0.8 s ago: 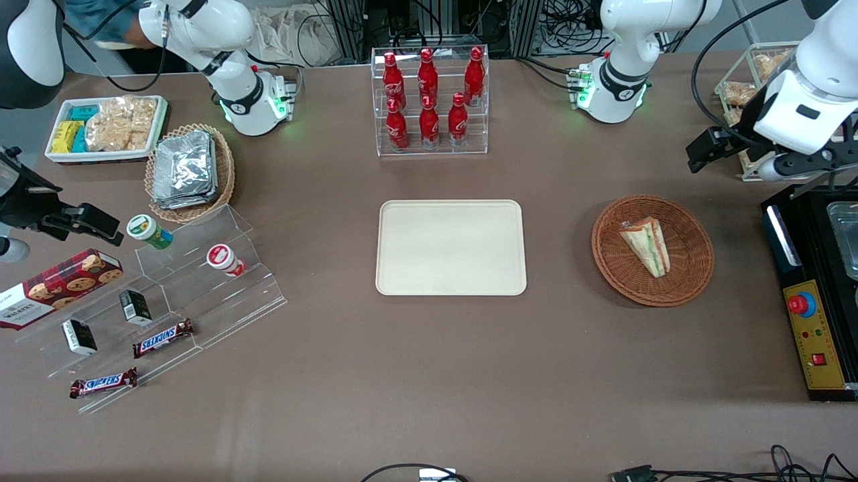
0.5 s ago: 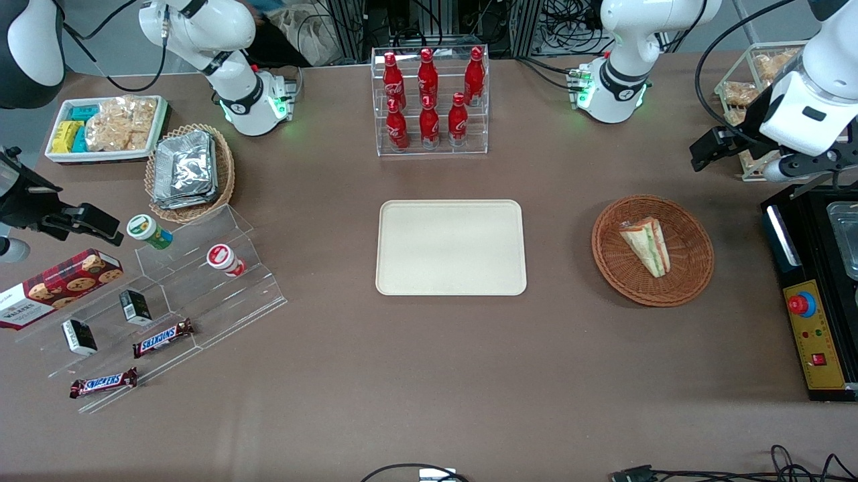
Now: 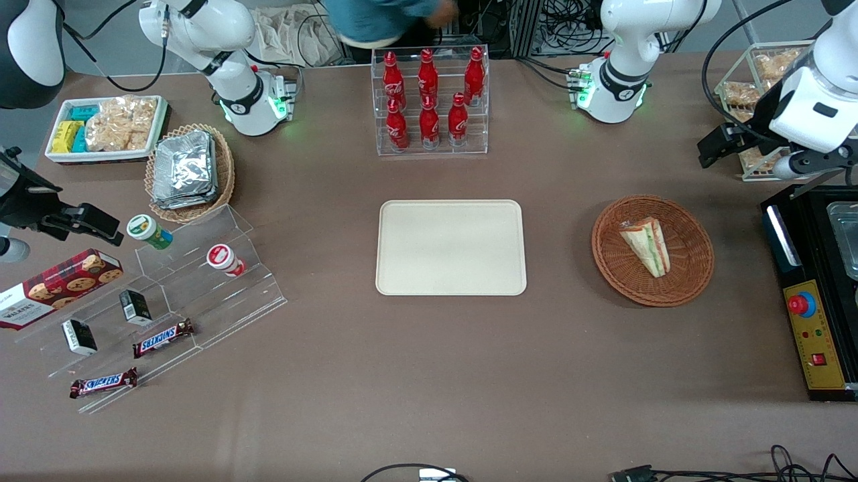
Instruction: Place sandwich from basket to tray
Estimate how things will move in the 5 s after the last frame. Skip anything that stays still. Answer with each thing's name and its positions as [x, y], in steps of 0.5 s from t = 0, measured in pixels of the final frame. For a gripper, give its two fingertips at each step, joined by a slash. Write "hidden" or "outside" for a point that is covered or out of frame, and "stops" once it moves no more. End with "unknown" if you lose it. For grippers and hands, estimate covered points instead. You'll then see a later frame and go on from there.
wrapped triangular sandwich: [648, 246] [648, 246] [648, 246] [648, 246] [648, 246] [648, 246] [658, 239] [706, 207] [675, 189] [573, 195] [519, 207]
gripper: [704, 162]/[759, 150] [715, 164]/[769, 149] [684, 200]/[729, 185] [654, 216]/[688, 196] [641, 238]/[670, 218] [636, 243]/[661, 225] [642, 237]/[654, 229] [698, 197]/[707, 193] [701, 166]/[713, 163] [549, 161]/[560, 159] [500, 193]/[508, 192]

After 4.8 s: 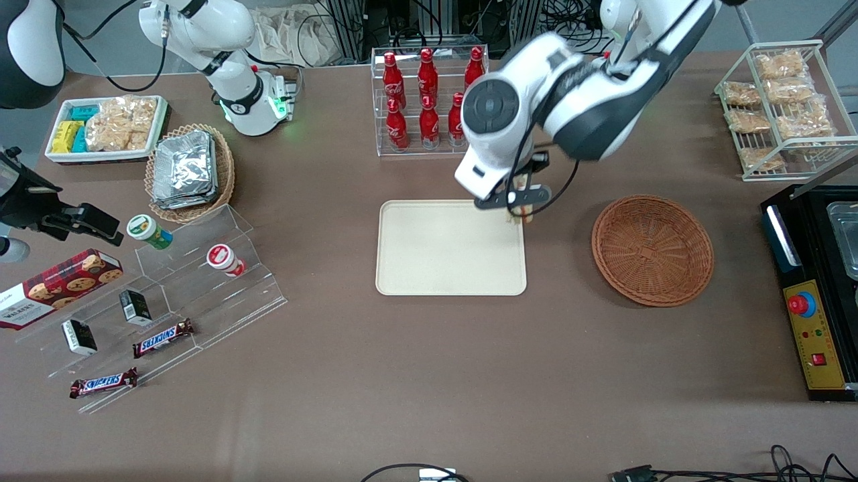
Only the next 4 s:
wrapped triangular sandwich: [521, 201] [516, 216] [510, 232] [504, 248] stops
gripper: [511, 175]/[521, 174] [495, 213]/[503, 213] [502, 232]/[509, 231] [499, 236]/[507, 235] [494, 237]/[516, 236] [495, 239]/[531, 235] [530, 224]/[573, 214] [654, 206]/[704, 195] [708, 190]/[760, 178]

